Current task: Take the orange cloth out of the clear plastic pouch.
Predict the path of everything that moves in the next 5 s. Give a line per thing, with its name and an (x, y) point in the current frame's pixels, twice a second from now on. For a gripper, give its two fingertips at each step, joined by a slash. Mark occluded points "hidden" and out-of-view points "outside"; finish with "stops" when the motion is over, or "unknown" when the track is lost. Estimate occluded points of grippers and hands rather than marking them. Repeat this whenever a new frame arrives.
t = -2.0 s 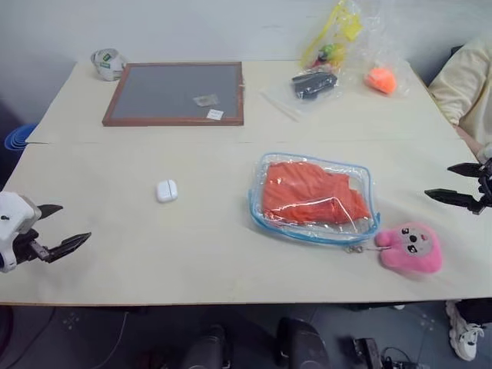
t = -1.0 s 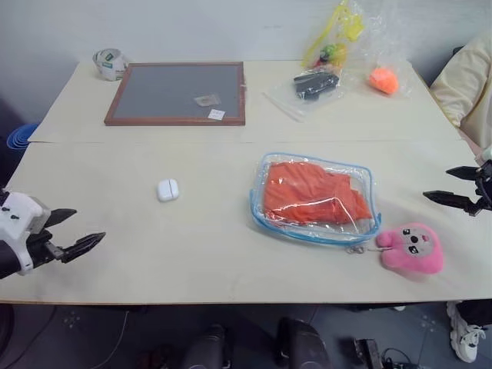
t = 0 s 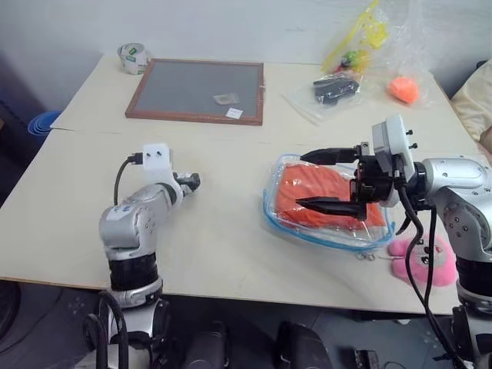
clear plastic pouch with blue trim: (329, 203) (329, 203) (327, 202) (324, 201) (321, 200) (317, 198) (317, 198) (289, 196) (253, 194) (239, 193) (241, 193)
orange cloth: (325, 198) (325, 198) (323, 197) (320, 196) (317, 195) (314, 194) (314, 194) (286, 192) (252, 191) (237, 190) (240, 189)
pink plush keychain: (424, 260) (424, 260) (421, 258) (417, 256) (414, 254) (413, 251) (413, 251) (385, 240) (351, 227) (336, 224) (338, 226)
left gripper: (171, 183)/(194, 185) (168, 188)/(186, 191) (124, 189)/(148, 190) (69, 189)/(102, 188) (13, 189)/(56, 187) (191, 204)/(198, 253) (210, 205)/(207, 252) (209, 204)/(207, 252) (206, 203)/(207, 253) (203, 206)/(205, 255) (203, 207)/(206, 256)
right gripper: (300, 158)/(295, 201) (294, 155)/(288, 201) (288, 158)/(283, 202) (280, 161)/(277, 205) (273, 165)/(271, 208) (302, 201)/(298, 242) (320, 218)/(310, 254) (297, 217)/(286, 237) (264, 220)/(255, 228) (268, 211)/(260, 221) (319, 187)/(310, 215)

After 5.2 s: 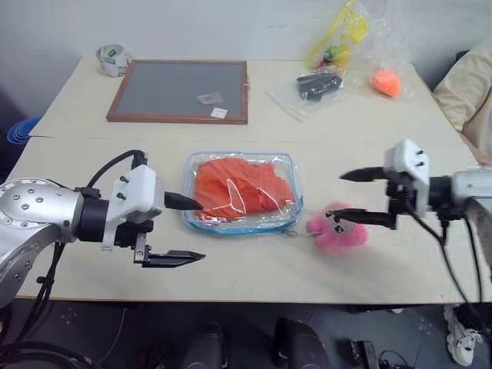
pink plush keychain: (339, 227) (334, 227) (333, 229) (281, 237) (244, 255) (245, 252) (244, 256) (234, 259) (190, 248) (149, 238) (157, 244)
left gripper: (204, 208)/(206, 256) (205, 203)/(209, 251) (205, 204)/(209, 251) (204, 202)/(208, 250) (209, 209)/(213, 256) (231, 219)/(233, 262) (246, 231)/(248, 260) (229, 242)/(235, 254) (183, 234)/(188, 242) (137, 225)/(143, 236) (154, 225)/(161, 245)
right gripper: (339, 178)/(330, 212) (349, 203)/(341, 228) (347, 218)/(341, 228) (296, 222)/(291, 234) (253, 229)/(255, 255) (270, 203)/(277, 245) (296, 197)/(299, 225) (286, 210)/(288, 218) (296, 205)/(297, 209) (309, 199)/(311, 211) (308, 197)/(309, 224)

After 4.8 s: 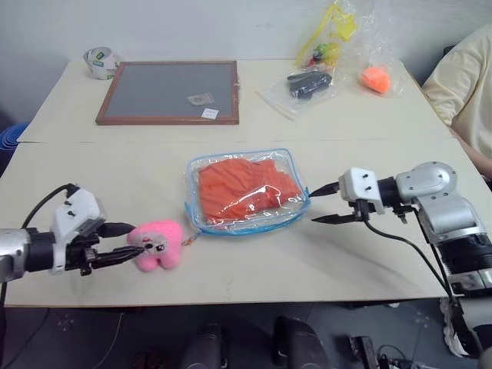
white earbud case: hidden hidden (60, 234) (60, 234) (60, 234) (59, 235) (54, 239) stops
clear plastic pouch with blue trim: (247, 192) (249, 192) (252, 192) (253, 190) (254, 184) (254, 180) (252, 178) (247, 178) (251, 180) (254, 182) (257, 183)
orange cloth: (246, 189) (248, 188) (251, 188) (252, 185) (253, 180) (253, 176) (250, 175) (245, 175) (247, 176) (250, 177) (255, 180)
pink plush keychain: (156, 244) (159, 244) (162, 243) (165, 241) (172, 235) (175, 232) (173, 232) (177, 228) (179, 228) (180, 228) (184, 226)
left gripper: (137, 228)/(145, 249) (179, 222)/(184, 240) (222, 216)/(223, 230) (234, 214)/(234, 219) (235, 198)/(235, 203) (238, 188)/(238, 192) (244, 183)/(244, 187) (246, 182)/(246, 189) (234, 198)/(236, 215) (240, 187)/(245, 205) (242, 176)/(244, 180)
right gripper: (308, 195)/(311, 220) (307, 200)/(307, 231) (306, 205)/(304, 242) (298, 204)/(296, 235) (277, 200)/(278, 214) (269, 193)/(266, 202) (265, 180)/(256, 201) (242, 164)/(238, 189) (247, 177)/(245, 188) (250, 179)/(249, 187) (255, 184)/(254, 189)

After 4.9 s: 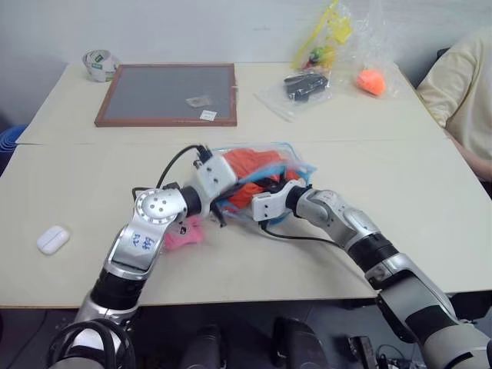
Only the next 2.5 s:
white earbud case: (53, 240) (55, 238) (61, 233) (59, 236) (60, 236) hidden
orange cloth: (252, 178) (266, 187) (315, 194) (379, 177) (393, 177) (384, 188)
pink plush keychain: (181, 227) (195, 221) (201, 219) stops
left gripper: (243, 179)/(245, 184) (239, 161)/(241, 165) (239, 169)/(241, 173) (238, 184)/(240, 189) (233, 186)/(243, 211) (216, 188)/(228, 225)
right gripper: (254, 181)/(253, 186) (259, 194)/(260, 198) (329, 188)/(328, 196) (384, 172)/(382, 179) (397, 178)/(387, 202) (410, 189)/(394, 224)

